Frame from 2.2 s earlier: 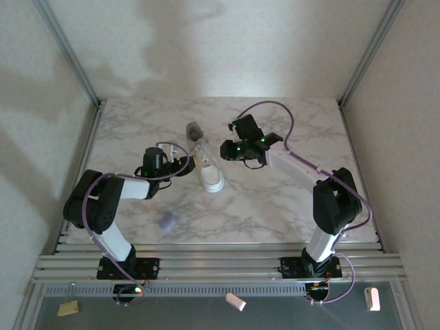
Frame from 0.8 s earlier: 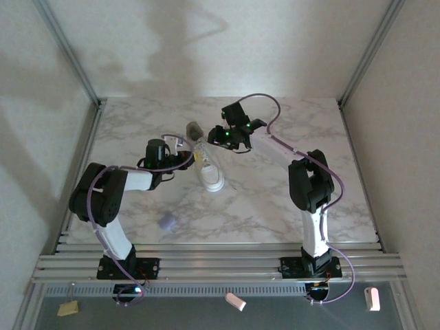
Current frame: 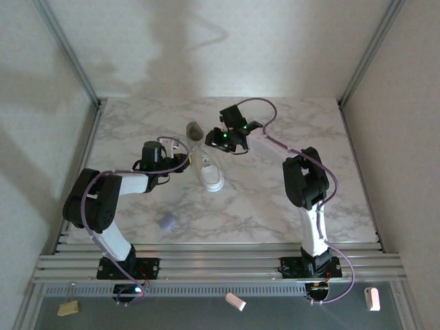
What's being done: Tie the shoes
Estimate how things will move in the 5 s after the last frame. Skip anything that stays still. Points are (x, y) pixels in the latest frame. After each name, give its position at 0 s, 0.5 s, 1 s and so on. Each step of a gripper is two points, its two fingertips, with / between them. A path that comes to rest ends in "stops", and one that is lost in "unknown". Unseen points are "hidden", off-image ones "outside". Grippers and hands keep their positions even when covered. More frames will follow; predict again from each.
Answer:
white lace-up sneaker: (205, 157) (205, 157) (205, 157) (205, 157) (205, 157) (205, 157) (206, 157) (206, 157) (220, 170) stops
robot's left gripper: (190, 158)/(190, 158) (190, 158)/(190, 158) (190, 158)/(190, 158) (190, 158)/(190, 158) (190, 158)/(190, 158) (188, 158)/(188, 158) (187, 158)/(187, 158) (196, 165)/(196, 165) (203, 174)/(203, 174) (200, 185)/(206, 185) (203, 188)/(210, 189)
robot's right gripper: (208, 143)/(215, 146) (211, 146)/(218, 148) (203, 142)/(212, 145) (202, 143)/(211, 148) (204, 144)/(207, 146) (215, 146)/(216, 147) (221, 143)/(221, 143) (220, 139)/(220, 139) (224, 140)/(224, 140) stops

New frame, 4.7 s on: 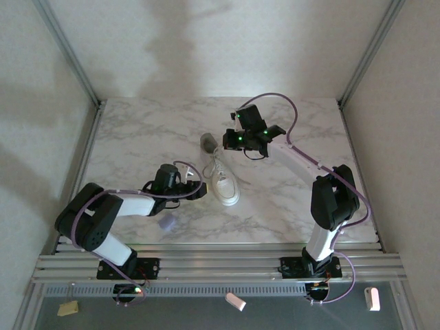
robot's left gripper: (201, 187)/(207, 187) (205, 186)/(212, 187) (210, 184)/(215, 185) (212, 182)/(212, 182) (203, 195)/(203, 195) (193, 201)/(193, 201) (187, 197)/(196, 195) (199, 164)/(205, 161) (205, 167)/(211, 163) (209, 165)/(212, 164) (201, 162)/(201, 162)
robot's right gripper: (225, 142)/(225, 142) (225, 142)/(225, 142) (225, 142)/(225, 142) (225, 142)/(225, 142) (228, 141)/(229, 141) (228, 141)/(229, 141) (228, 141)/(228, 141) (227, 143)/(228, 143) (227, 143)/(228, 143) (227, 143)/(228, 143) (236, 145)/(236, 145)

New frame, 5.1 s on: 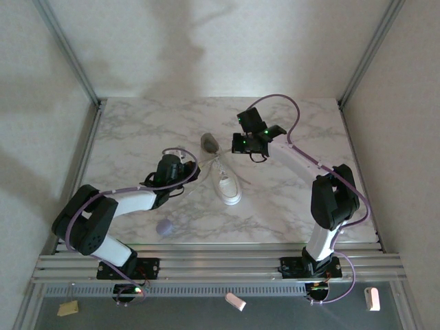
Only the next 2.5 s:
robot's left gripper: (198, 166)/(198, 166) (188, 173)/(188, 173) (178, 177)/(184, 175) (130, 164)/(153, 155) (104, 180)/(129, 169) (111, 165)/(135, 158)
robot's right gripper: (238, 146)/(239, 146) (243, 150)/(243, 150) (237, 150)/(241, 150) (264, 139)/(288, 143) (289, 162)/(314, 163) (288, 159)/(311, 160)

